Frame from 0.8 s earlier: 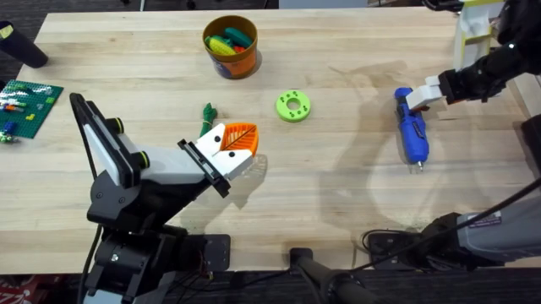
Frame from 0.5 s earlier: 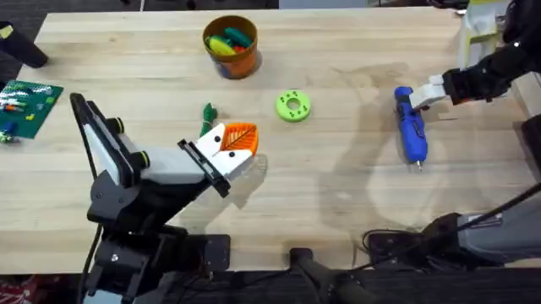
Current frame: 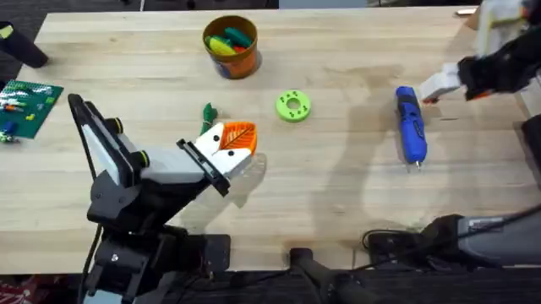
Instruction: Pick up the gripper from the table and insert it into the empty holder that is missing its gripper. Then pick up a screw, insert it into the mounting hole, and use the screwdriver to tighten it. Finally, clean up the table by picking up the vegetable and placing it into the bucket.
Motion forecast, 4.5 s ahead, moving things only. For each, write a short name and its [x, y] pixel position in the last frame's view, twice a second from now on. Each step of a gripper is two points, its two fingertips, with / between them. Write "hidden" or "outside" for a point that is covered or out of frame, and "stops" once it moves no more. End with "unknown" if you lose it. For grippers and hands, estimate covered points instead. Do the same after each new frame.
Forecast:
robot's right gripper: [428, 100]/[469, 98] [435, 78]/[481, 77] [407, 90]/[448, 87] [397, 110]/[435, 109] [393, 109]/[430, 109] [392, 117]/[428, 117] [394, 116]/[428, 116] [397, 115]/[424, 115] [411, 115]/[411, 115] [412, 115]/[412, 115]

